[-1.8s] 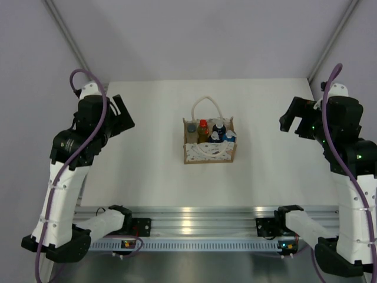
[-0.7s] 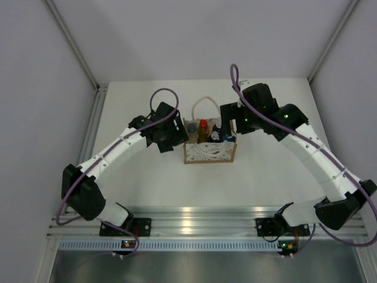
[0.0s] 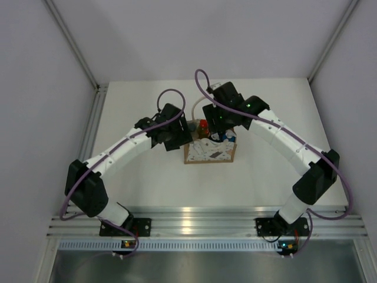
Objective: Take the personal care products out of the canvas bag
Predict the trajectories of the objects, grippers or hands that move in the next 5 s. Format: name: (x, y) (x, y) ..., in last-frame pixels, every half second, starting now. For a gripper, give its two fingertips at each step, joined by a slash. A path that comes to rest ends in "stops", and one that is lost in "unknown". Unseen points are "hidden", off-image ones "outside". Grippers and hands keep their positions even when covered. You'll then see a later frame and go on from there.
orange pump bottle with navy top: (214, 145) (214, 145) (214, 145) (214, 145) (214, 145) (214, 145) (214, 145) (214, 145) (214, 144) (214, 132) (220, 122)
robot's right gripper: (210, 130)/(222, 126) (210, 130)/(222, 125) (208, 133)/(218, 128) (211, 137)/(217, 135) (214, 137)/(216, 136) (213, 137)/(217, 135) (212, 136)/(217, 133) (212, 134)/(215, 133) (211, 133)/(214, 132) (211, 116)/(214, 115) (221, 105)/(223, 104)

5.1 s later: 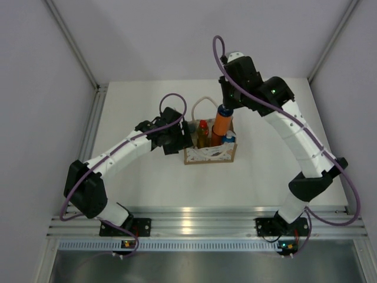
orange pump bottle with navy top: (222, 120) (256, 111) (266, 127) (263, 123) stops
orange pump bottle with navy top: (217, 136) (217, 136) (217, 136) (217, 136) (217, 136) (217, 136) (216, 137) (216, 137) (216, 136) (219, 132) (225, 117)
robot's right gripper: (225, 101)/(228, 100) (260, 92)/(263, 92) (269, 113)/(272, 113) (266, 109)/(271, 110) (248, 100)/(261, 100) (212, 119)/(220, 115) (213, 123)/(219, 120) (214, 125)/(218, 123) (216, 123)/(217, 123) (218, 119)/(220, 119) (224, 100)/(226, 99)

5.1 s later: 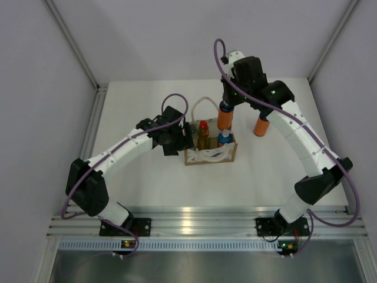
orange pump bottle with navy top: (226, 114) (236, 109) (243, 117) (246, 127) stops
robot's right gripper: (225, 97)/(227, 96) (235, 88)/(237, 88) (249, 102)/(251, 102) (248, 112)/(250, 112) (244, 110)/(251, 110) (231, 109)/(238, 107) (220, 126)/(227, 122) (221, 133)/(226, 130) stops

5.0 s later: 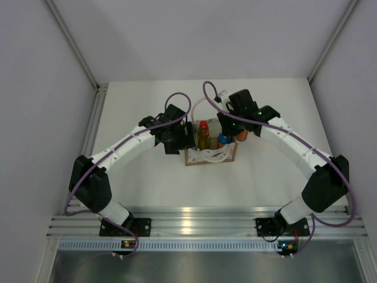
orange bottle with light blue top: (223, 144) (224, 144) (225, 140) (229, 132) (239, 123) (261, 134) (273, 142) (265, 137) stops
robot's right gripper: (224, 133)/(227, 131) (225, 132)/(228, 131) (225, 127)/(227, 126) (230, 111)/(233, 110) (242, 102)/(245, 101) (269, 115)/(272, 115) (277, 128)/(281, 129) (269, 123)/(272, 124) (259, 115)/(274, 117) (204, 122)/(218, 117) (196, 126)/(207, 121)

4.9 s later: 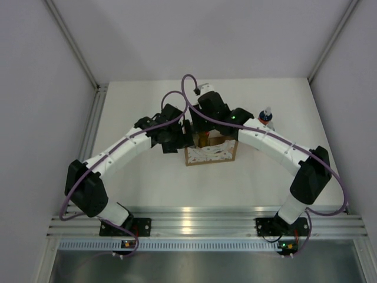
yellow bottle with red cap: (203, 137) (203, 137) (203, 137) (203, 137) (205, 135) (209, 130) (218, 119) (242, 116) (263, 138) (260, 154) (260, 154)
robot's right gripper: (195, 126)/(207, 121) (198, 126)/(206, 123) (200, 125)/(205, 123) (201, 125)/(205, 123) (203, 124)/(208, 122) (206, 115)/(211, 113) (217, 100)/(223, 99) (246, 92)/(253, 92) (268, 120)/(274, 120) (264, 140)/(270, 141) (260, 138)/(271, 139)

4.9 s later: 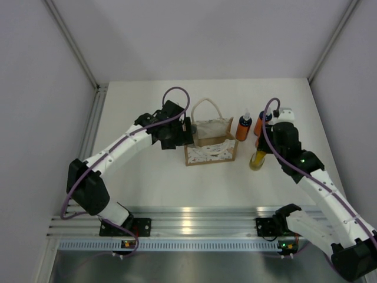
robot's left gripper: (176, 147)/(193, 144) (174, 137)/(192, 134) (183, 127)/(197, 125) (185, 131)/(200, 129) (186, 133)/(200, 131) (187, 134)/(200, 133) (185, 135)/(199, 133) (186, 138)/(199, 137) (186, 139)/(198, 138) (189, 138)/(199, 137) (192, 136)/(203, 135)
robot's right gripper: (260, 139)/(271, 140) (261, 121)/(274, 121) (255, 119)/(268, 119) (256, 122)/(269, 121) stops

